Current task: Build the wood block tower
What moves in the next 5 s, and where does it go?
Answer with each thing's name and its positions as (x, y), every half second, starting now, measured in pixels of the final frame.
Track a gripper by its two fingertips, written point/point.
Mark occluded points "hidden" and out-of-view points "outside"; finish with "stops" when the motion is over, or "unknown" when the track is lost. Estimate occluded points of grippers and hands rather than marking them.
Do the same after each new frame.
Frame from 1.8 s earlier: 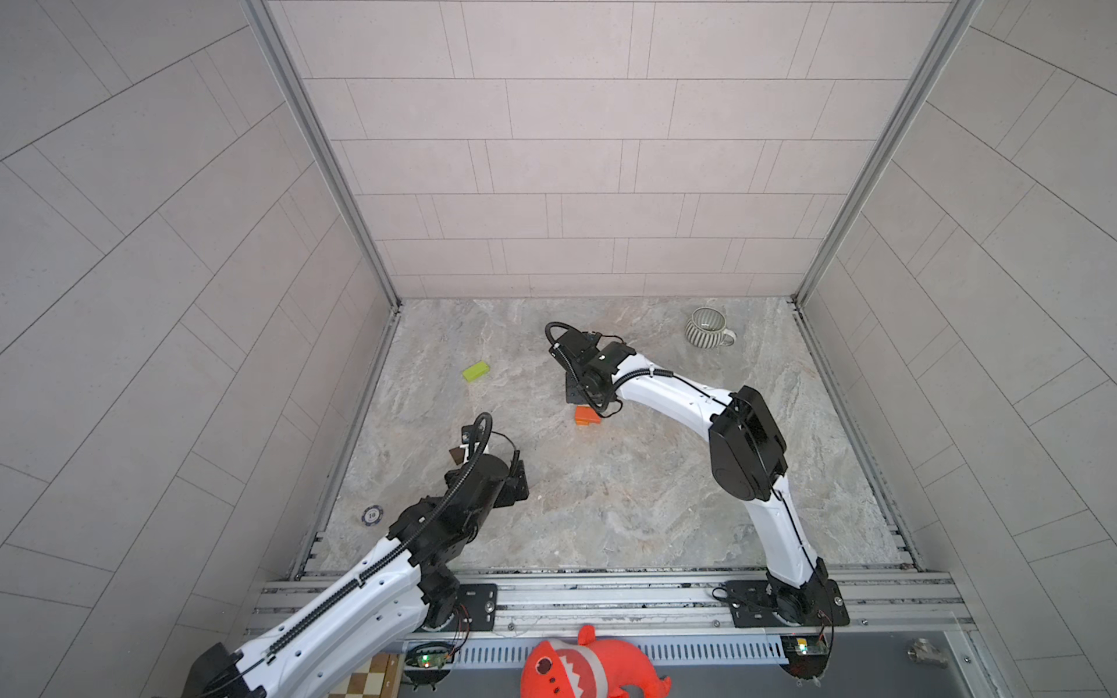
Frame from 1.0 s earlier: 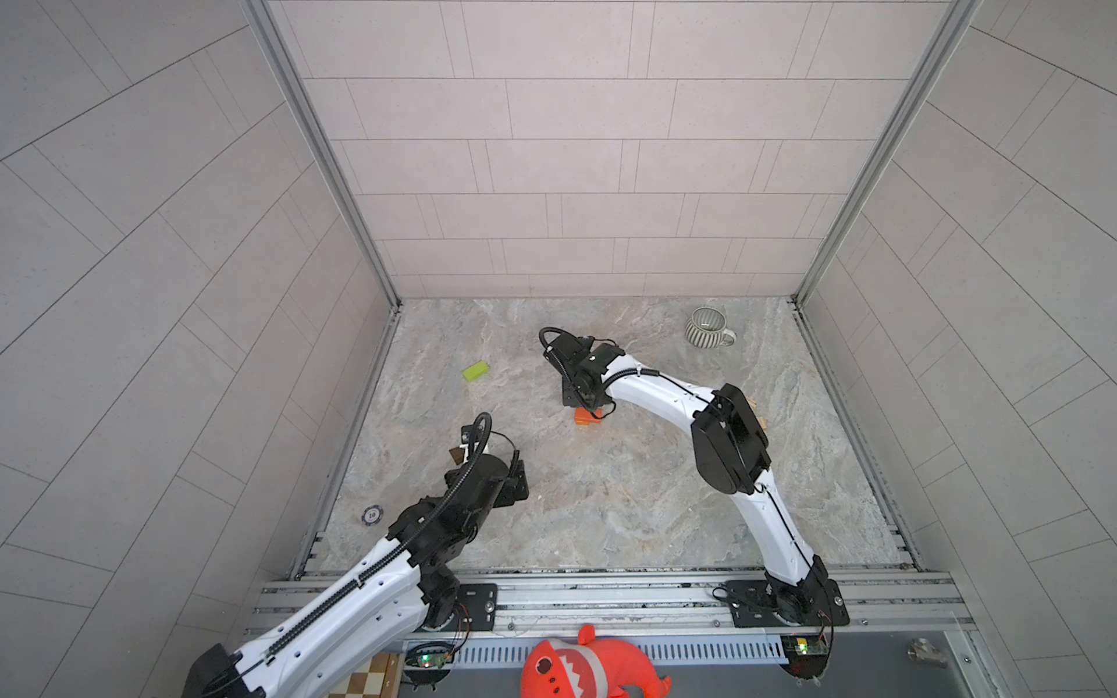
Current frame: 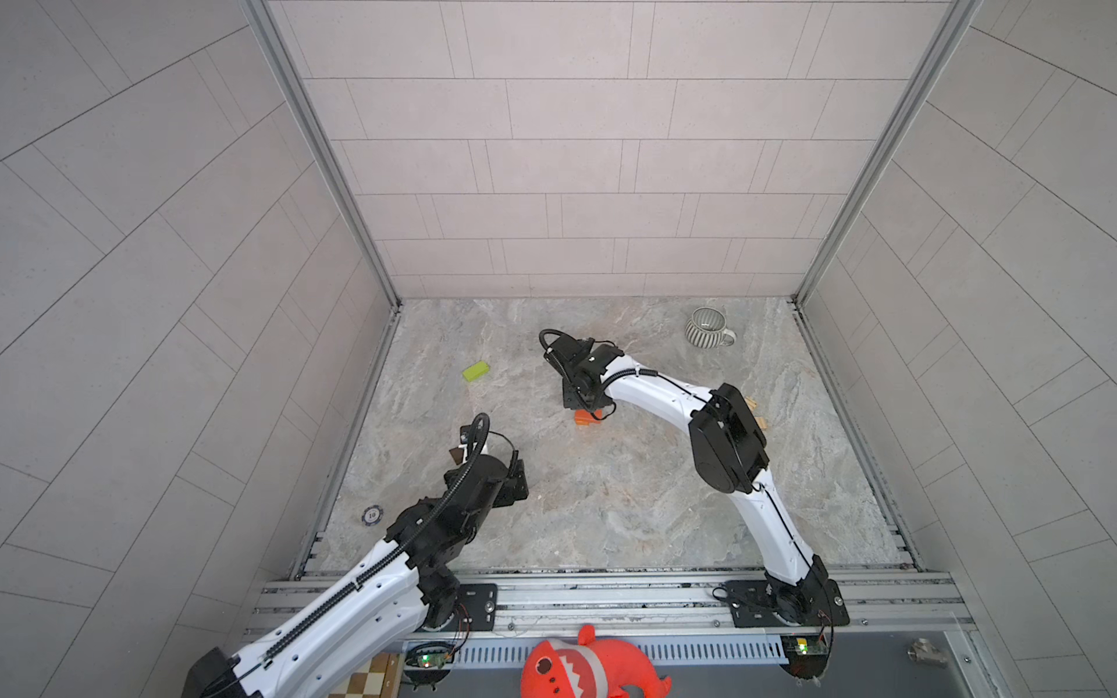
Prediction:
left gripper: (520, 476)/(522, 497) (520, 476)/(522, 497) (520, 479)/(520, 500) (545, 455)/(545, 476) (617, 426)/(614, 446) (639, 432)/(635, 452) (626, 443)/(621, 462) (623, 446)/(618, 466) (615, 450)/(610, 469) (582, 467)/(577, 486) (547, 474)/(545, 493)
right gripper: (578, 393)/(578, 408) (578, 391)/(578, 410) (588, 389)/(588, 409) (685, 389)/(681, 408) (752, 410)/(744, 429) (763, 413)/(756, 432) (763, 410)/(754, 426) (763, 412)/(754, 426) (759, 412)/(752, 424) (707, 387)/(702, 401) (640, 384)/(636, 398)

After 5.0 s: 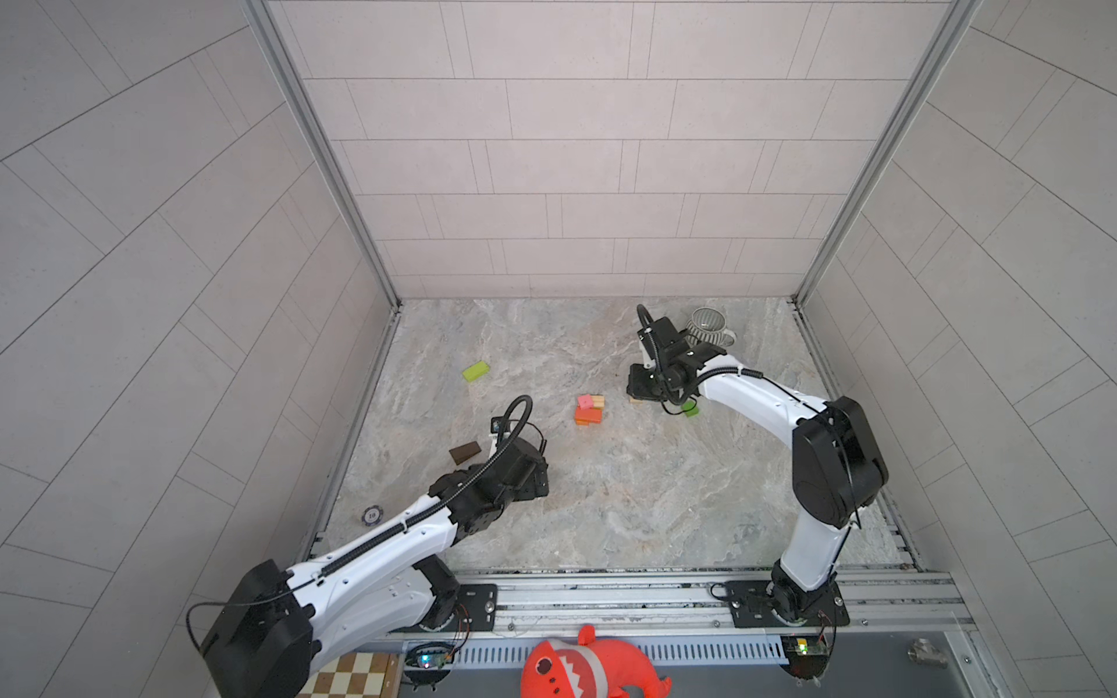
left gripper: (545, 475)/(543, 494) (536, 471)/(536, 490) (536, 469)/(538, 489) (536, 468)/(538, 487) (534, 466)/(536, 485) (545, 448)/(547, 464) (559, 426)/(561, 438) (572, 403)/(574, 412) stops
right gripper: (635, 384)/(632, 398) (600, 382)/(599, 396) (595, 382)/(595, 396) (595, 387)/(595, 400) (594, 386)/(594, 403) (600, 386)/(599, 401) (608, 386)/(607, 397) stops

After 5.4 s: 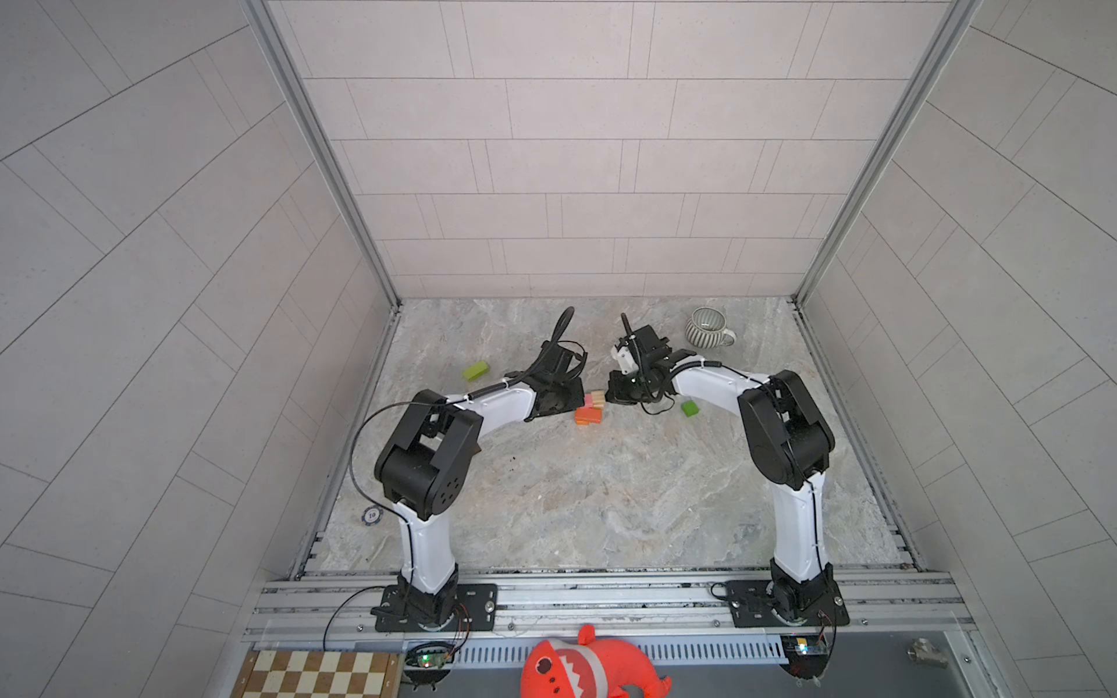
left gripper: (579, 398)/(581, 407) (579, 396)/(581, 405) (579, 396)/(581, 405) (579, 396)/(581, 405) (579, 396)/(580, 405) (578, 396)/(579, 405) (575, 395)/(577, 404) (565, 402)/(568, 413) (551, 422)/(554, 438) (541, 443)/(545, 462) (541, 443)/(545, 462)
right gripper: (609, 394)/(607, 401) (609, 395)/(608, 402) (611, 396)/(609, 403) (609, 395)/(607, 402) (607, 394)/(606, 401) (607, 394)/(606, 401) (618, 389)/(615, 397) (650, 384)/(647, 396) (676, 386)/(675, 403) (682, 391)/(683, 409) (682, 394)/(684, 411)

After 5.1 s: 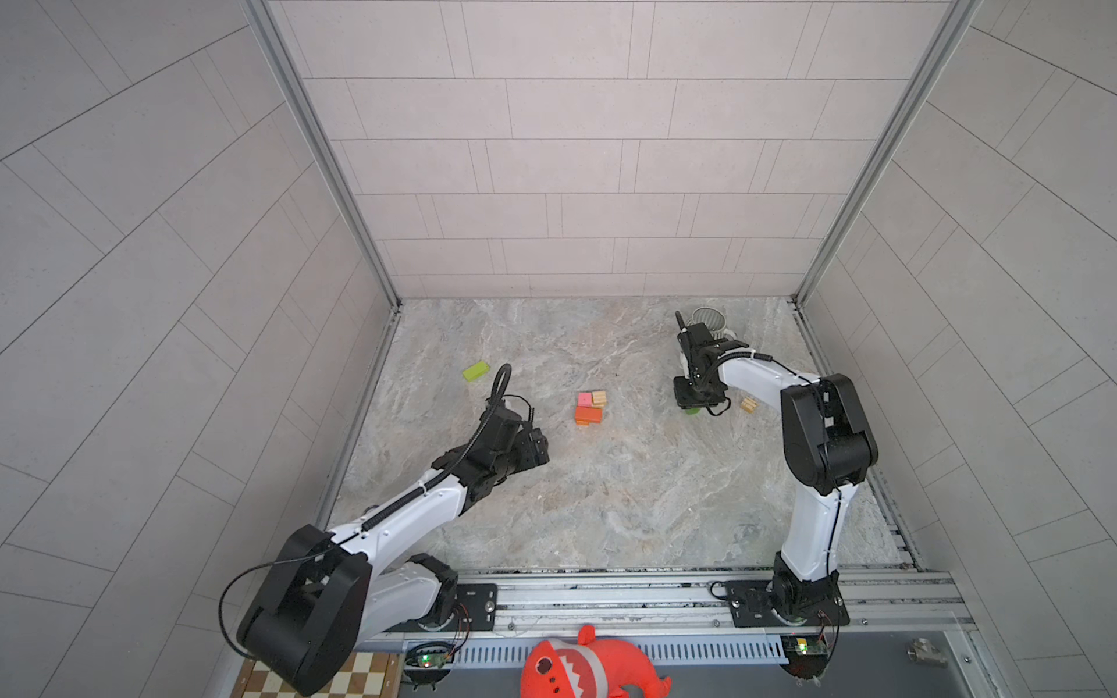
left gripper: (541, 443)/(545, 462) (541, 443)/(545, 462) (541, 443)/(545, 462) (539, 445)/(541, 464) (536, 450)/(538, 469) (537, 452)/(539, 471) (541, 449)/(544, 468) (541, 447)/(545, 466) (538, 447)/(540, 466) (533, 452)/(534, 471) (527, 460)/(529, 479)
right gripper: (682, 394)/(684, 412) (684, 398)/(684, 412) (682, 396)/(682, 412) (668, 393)/(669, 410) (688, 389)/(688, 407) (683, 394)/(685, 411) (682, 398)/(684, 412) (682, 398)/(684, 412) (666, 396)/(668, 410) (621, 409)/(621, 423) (587, 410)/(587, 424)

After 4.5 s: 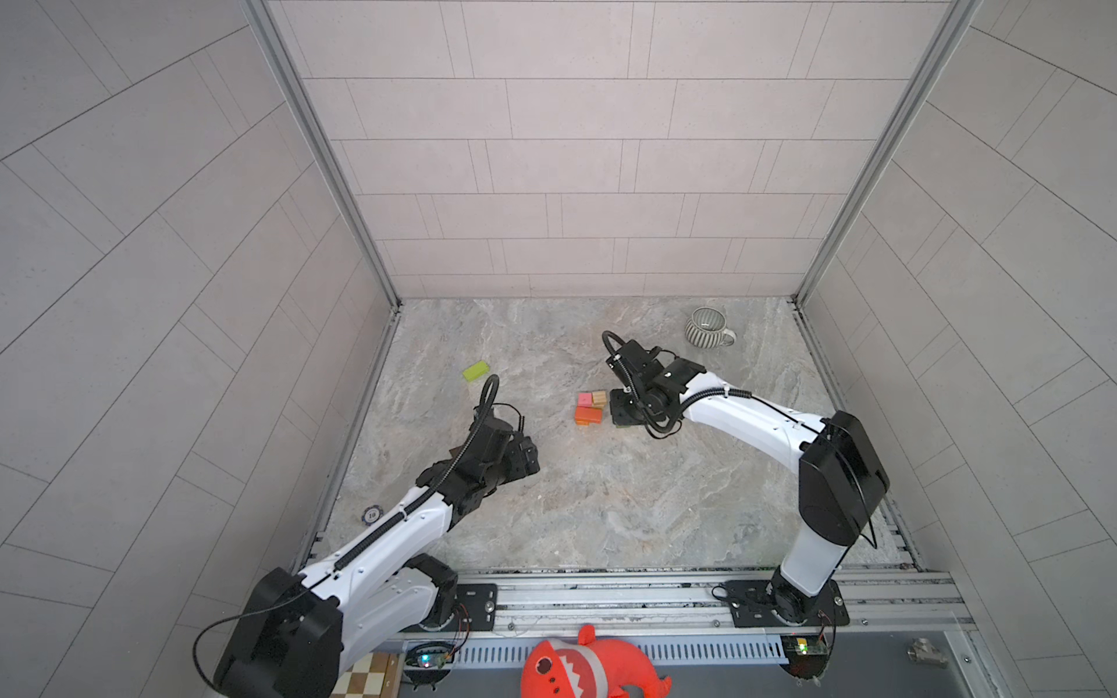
left gripper: (532, 452)/(534, 471) (527, 461)/(529, 480) (522, 461)/(524, 480) (522, 461)/(524, 480) (522, 462)/(524, 482) (522, 464)/(524, 483) (522, 464)/(524, 483) (524, 464)/(525, 483) (529, 455)/(531, 475) (545, 437)/(548, 456) (553, 428)/(556, 447)
right gripper: (618, 410)/(618, 424) (585, 410)/(585, 424) (578, 405)/(578, 419) (578, 405)/(578, 419) (578, 405)/(578, 419) (578, 405)/(578, 419) (576, 403)/(576, 421) (585, 403)/(585, 421) (668, 393)/(667, 412) (717, 391)/(712, 409) (744, 391)/(737, 408)

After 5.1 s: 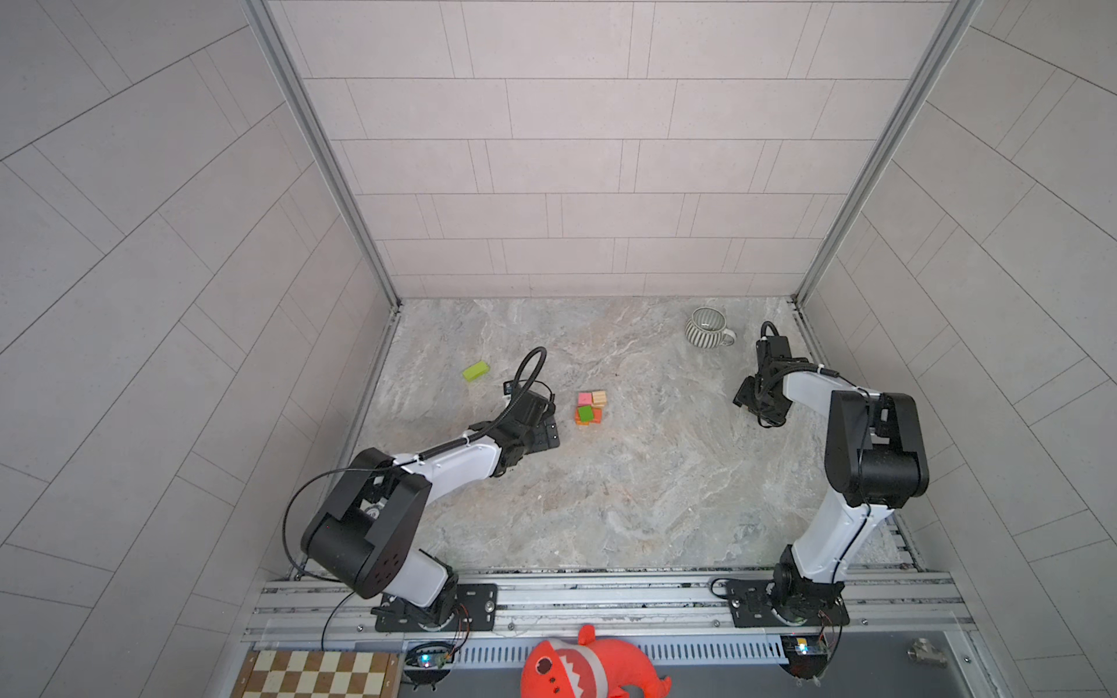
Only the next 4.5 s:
right gripper: (745, 391)/(738, 408) (748, 394)/(741, 408) (722, 396)/(716, 409) (672, 398)/(667, 412) (618, 404)/(616, 418) (601, 408)/(601, 422) stops

